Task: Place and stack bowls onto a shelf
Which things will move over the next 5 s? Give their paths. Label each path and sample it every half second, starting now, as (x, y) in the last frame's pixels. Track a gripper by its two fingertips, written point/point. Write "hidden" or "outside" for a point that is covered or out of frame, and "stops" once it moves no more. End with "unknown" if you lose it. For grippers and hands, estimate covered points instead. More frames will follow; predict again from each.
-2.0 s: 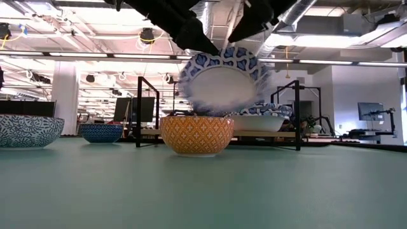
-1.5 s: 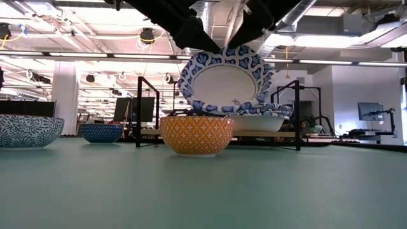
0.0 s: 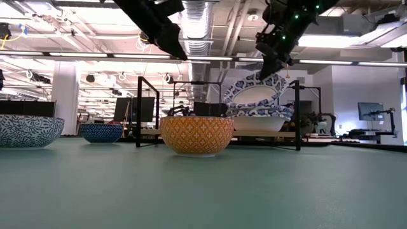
blue floral plate: (256, 93) (250, 95) (246, 103) (248, 105) (252, 107) (254, 107) stops
white dish with blue floral rim: (259, 118) (254, 118) (249, 118) (249, 119) (252, 119) stops
robot's left gripper: (182, 56)/(185, 59) (182, 56)/(185, 59) (181, 57)/(184, 61) (180, 58)/(184, 61) (178, 60)/(181, 63) (152, 69)/(155, 73) (121, 54)/(124, 55) (164, 68)/(164, 64) (173, 84)/(174, 82) (173, 81)/(173, 80) (169, 86)/(169, 85)
robot's right gripper: (261, 80)/(261, 80) (259, 91)/(259, 91) (253, 91)/(258, 91) (243, 85)/(247, 86) (243, 129)/(246, 129) (242, 99)/(245, 99) (228, 69)/(231, 72) (222, 65)/(224, 70) (220, 61)/(224, 67) (214, 97)/(222, 102) (215, 124)/(224, 126)

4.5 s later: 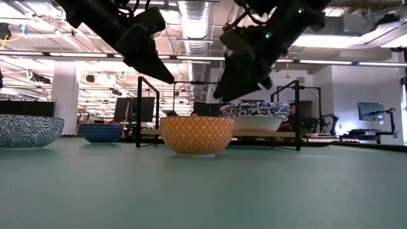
orange bowl with blue interior: (196, 135) (199, 135) (202, 135) (197, 113) (194, 95) (207, 98) (232, 116) (257, 133) (262, 137) stops
robot's left gripper: (173, 81)/(173, 80) (169, 86)/(169, 85) (169, 86)/(169, 85) (175, 79)/(175, 75) (176, 75)/(177, 75) (180, 70)/(180, 70) (184, 62)/(186, 63) (180, 70)/(181, 70) (180, 70)/(181, 69) (178, 73)/(179, 73) (178, 73)/(179, 73)
robot's right gripper: (214, 97)/(222, 102) (215, 124)/(224, 126) (218, 133)/(221, 134) (207, 97)/(208, 96) (198, 68)/(199, 67) (193, 56)/(194, 55) (189, 52)/(190, 52) (241, 87)/(245, 85) (292, 114)/(298, 111) (292, 124)/(298, 123) (281, 121)/(288, 121)

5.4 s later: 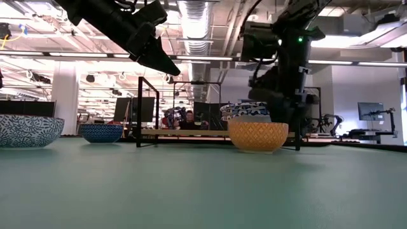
orange bowl with blue interior: (258, 136) (240, 127) (212, 101) (203, 88) (207, 73) (207, 56) (202, 51) (193, 45) (186, 56) (183, 81) (182, 116)
robot's left gripper: (178, 73)/(179, 73) (178, 73)/(179, 73) (177, 73)/(179, 73) (178, 71)/(180, 71) (185, 59)/(188, 59) (183, 59)/(188, 57) (182, 51)/(189, 50) (185, 49)/(185, 49) (180, 51)/(181, 51) (188, 89)/(188, 89) (182, 116)/(182, 116)
robot's right gripper: (277, 138)/(284, 138) (255, 127)/(256, 127) (214, 92)/(215, 92) (209, 82)/(210, 81) (213, 63)/(214, 62) (216, 39)/(217, 38) (213, 32)/(215, 31) (203, 19)/(209, 17) (214, 24)/(226, 22) (226, 51)/(236, 51) (240, 75)/(249, 73)

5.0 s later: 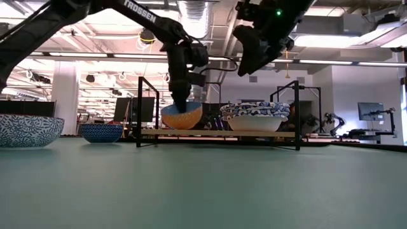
black-and-white bowl with red interior: (24, 132) (24, 132) (24, 132) (24, 132) (24, 132) (24, 132) (24, 132) (25, 132) (49, 132) (106, 133) (170, 134)
robot's left gripper: (182, 116)/(182, 116) (184, 117)/(184, 116) (180, 103)/(180, 103) (157, 69)/(157, 67) (117, 62)/(112, 55) (75, 72)/(68, 67) (50, 101)/(42, 98) (38, 125)/(32, 124) (42, 131)/(41, 131) (62, 105)/(62, 104) (141, 133)/(139, 134)
robot's right gripper: (240, 75)/(249, 73) (239, 74)/(247, 72) (237, 74)/(246, 73) (230, 68)/(240, 69) (210, 62)/(218, 66) (141, 66)/(151, 76) (131, 94)/(142, 101) (132, 89)/(144, 96) (179, 67)/(189, 70) (241, 61)/(250, 61) (256, 86)/(265, 91)

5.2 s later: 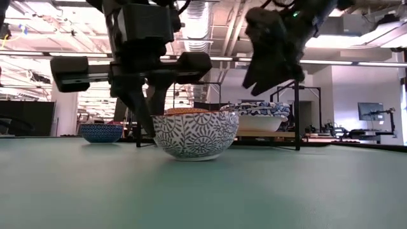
black-and-white bowl with red interior: (195, 135) (200, 129) (207, 128) (214, 127) (214, 129) (214, 131) (188, 94) (188, 80) (190, 92) (189, 107) (189, 112)
robot's left gripper: (158, 135)/(156, 135) (167, 126)/(165, 127) (171, 125)/(169, 126) (175, 92)/(152, 97) (174, 70)/(165, 64) (168, 87)/(162, 86) (160, 45)/(158, 42) (129, 62)/(128, 61) (131, 74)/(133, 77) (131, 81)/(133, 84) (117, 64)/(116, 64)
robot's right gripper: (246, 87)/(254, 94) (228, 104)/(236, 113) (229, 126)/(235, 133) (234, 136)/(239, 141) (226, 131)/(227, 131) (223, 119)/(224, 119) (195, 78)/(196, 78) (199, 71)/(200, 71) (203, 97)/(203, 98) (199, 100)/(201, 101) (197, 89)/(204, 93)

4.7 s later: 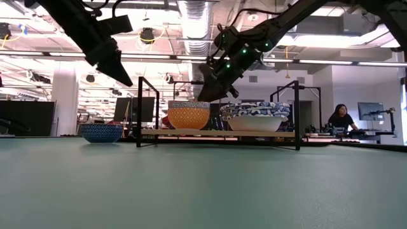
pink bowl with striped interior: hidden hidden hidden hidden hidden hidden hidden hidden hidden (92, 110) (161, 70)
robot's left gripper: (131, 80)/(132, 83) (74, 75)/(62, 69) outside outside outside outside outside outside outside (120, 105)/(120, 105) (170, 64)/(170, 64)
robot's right gripper: (198, 99)/(203, 102) (190, 86)/(197, 90) (185, 41)/(195, 45) (189, 42)/(199, 46) (193, 47)/(203, 50) (194, 49)/(203, 51) (193, 48)/(202, 50) (195, 52)/(205, 53) (210, 65)/(218, 65) (206, 60)/(216, 63) (190, 28)/(197, 31)

